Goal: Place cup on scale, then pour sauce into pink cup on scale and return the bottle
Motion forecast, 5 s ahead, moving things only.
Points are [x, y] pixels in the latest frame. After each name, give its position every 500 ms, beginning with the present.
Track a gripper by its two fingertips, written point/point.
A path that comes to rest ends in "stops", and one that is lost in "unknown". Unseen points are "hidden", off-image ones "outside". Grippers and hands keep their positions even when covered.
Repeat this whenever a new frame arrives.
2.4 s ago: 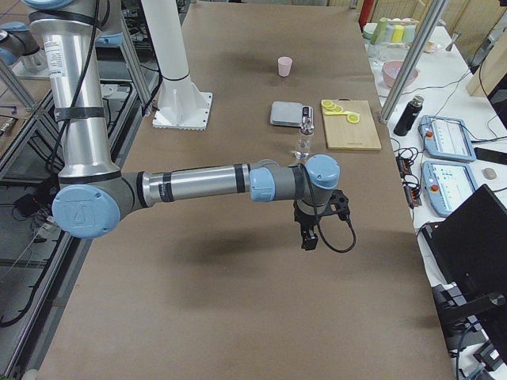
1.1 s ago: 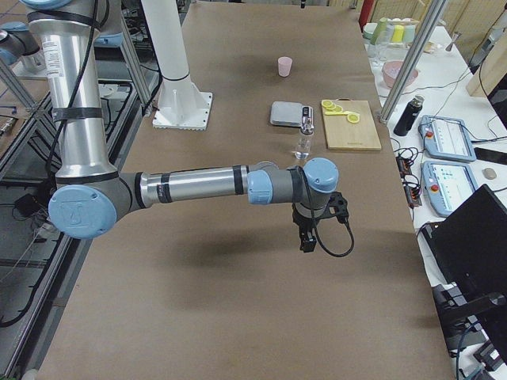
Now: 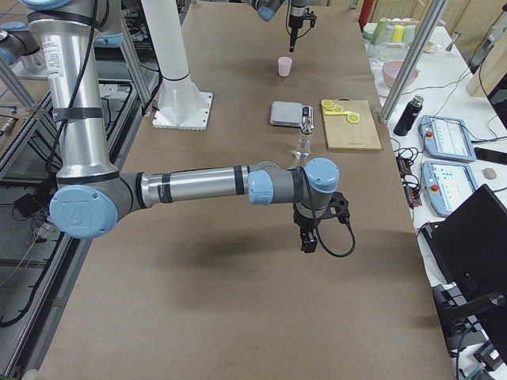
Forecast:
pink cup: [284, 66] [284, 66] [284, 66] [284, 66] [285, 66] [288, 66] [292, 66] [289, 81] [286, 97] [287, 102] [286, 104]
robot's left gripper: [291, 48]/[290, 55] [288, 53]/[286, 61] [285, 58]/[283, 64] [283, 62]/[282, 66] [283, 65]/[283, 65] [285, 62]/[285, 62] [290, 62]/[290, 63] [283, 80]/[283, 80] [283, 95]/[283, 95] [283, 99]/[283, 100] [283, 101]/[283, 102]

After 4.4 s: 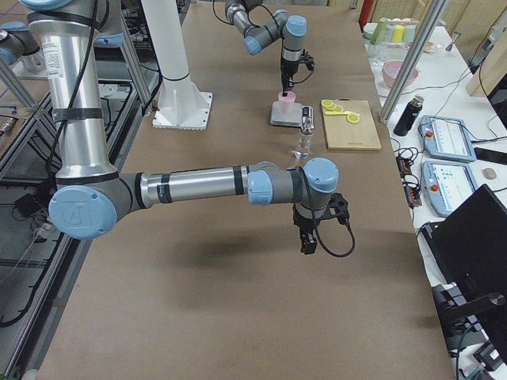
robot's left gripper: [283, 99]/[283, 99] [283, 101]/[283, 101] [283, 103]/[283, 103] [284, 95]/[286, 101] [286, 70]/[287, 79] [294, 46]/[293, 54] [297, 39]/[297, 46] stops
robot's right gripper: [297, 225]/[304, 250] [297, 225]/[304, 250] [297, 225]/[304, 250] [298, 224]/[305, 250] [304, 214]/[313, 238] [297, 186]/[310, 207] [290, 169]/[304, 188] [286, 155]/[302, 171] [280, 148]/[296, 159] [273, 141]/[288, 152] [272, 135]/[286, 146]

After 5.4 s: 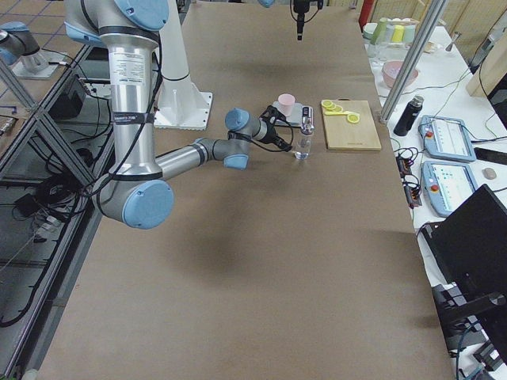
robot's right gripper: [277, 136]/[290, 147] [284, 139]/[296, 150] [286, 137]/[297, 148] [286, 141]/[297, 152] [287, 140]/[298, 152] [287, 140]/[299, 151] [290, 140]/[301, 152] [291, 138]/[303, 150] [294, 142]/[305, 153] stops

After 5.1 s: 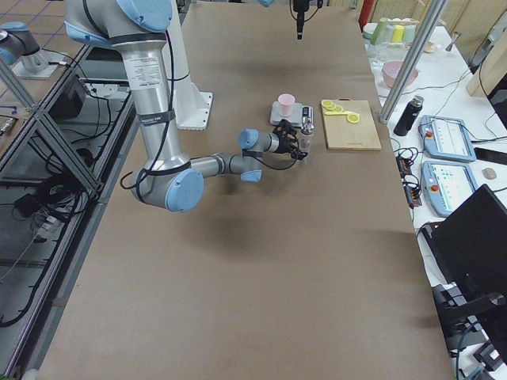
clear glass sauce bottle: [304, 140] [304, 140] [304, 140] [304, 140] [304, 140] [304, 140] [305, 139] [306, 138] [308, 134] [308, 129] [307, 124]
robot's left gripper: [299, 36]/[298, 43] [299, 36]/[298, 44] [299, 36]/[298, 43] [299, 36]/[298, 43] [299, 35]/[299, 43] [300, 34]/[299, 42] [299, 34]/[299, 42] [300, 34]/[299, 42] [300, 33]/[299, 41] [300, 26]/[298, 34] [301, 19]/[297, 27]
robot's right gripper: [296, 142]/[307, 154] [296, 142]/[306, 154] [297, 142]/[307, 154] [299, 142]/[308, 153] [301, 139]/[310, 150] [304, 141]/[312, 151] [305, 140]/[312, 149] [306, 138]/[313, 147] [309, 133]/[316, 142] [311, 134]/[319, 141] [307, 128]/[316, 132]

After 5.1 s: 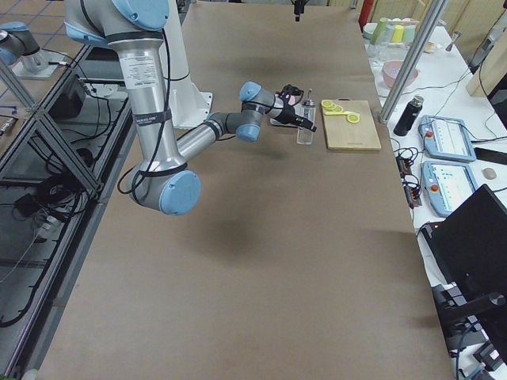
clear glass sauce bottle: [307, 123] [296, 115] [293, 112] [295, 114] [298, 115] [298, 114] [299, 112] [299, 110] [298, 108] [298, 100] [299, 92]
robot's right gripper: [306, 128]/[315, 131] [296, 122]/[305, 120] [293, 121]/[302, 115] [295, 121]/[304, 113] [299, 123]/[308, 114] [301, 120]/[310, 110] [302, 120]/[311, 109] [301, 120]/[309, 109] [299, 117]/[308, 106] [298, 114]/[306, 104] [297, 106]/[306, 100]

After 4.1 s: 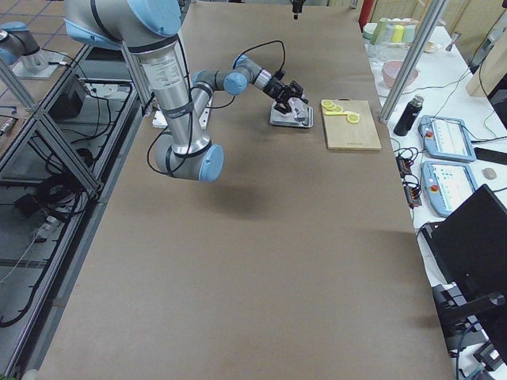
clear glass sauce bottle: [298, 107] [298, 98] [299, 89] [304, 79] [304, 94] [304, 112] [303, 129] [298, 138] [292, 138] [288, 138] [288, 138]
robot's right gripper: [299, 116]/[308, 105] [297, 113]/[306, 104] [298, 102]/[308, 97] [302, 94]/[311, 95] [302, 100]/[310, 106] [304, 117]/[312, 126] [304, 132]/[311, 141] [300, 139]/[308, 148] [293, 138]/[300, 147] [288, 136]/[295, 145] [288, 136]/[295, 145]

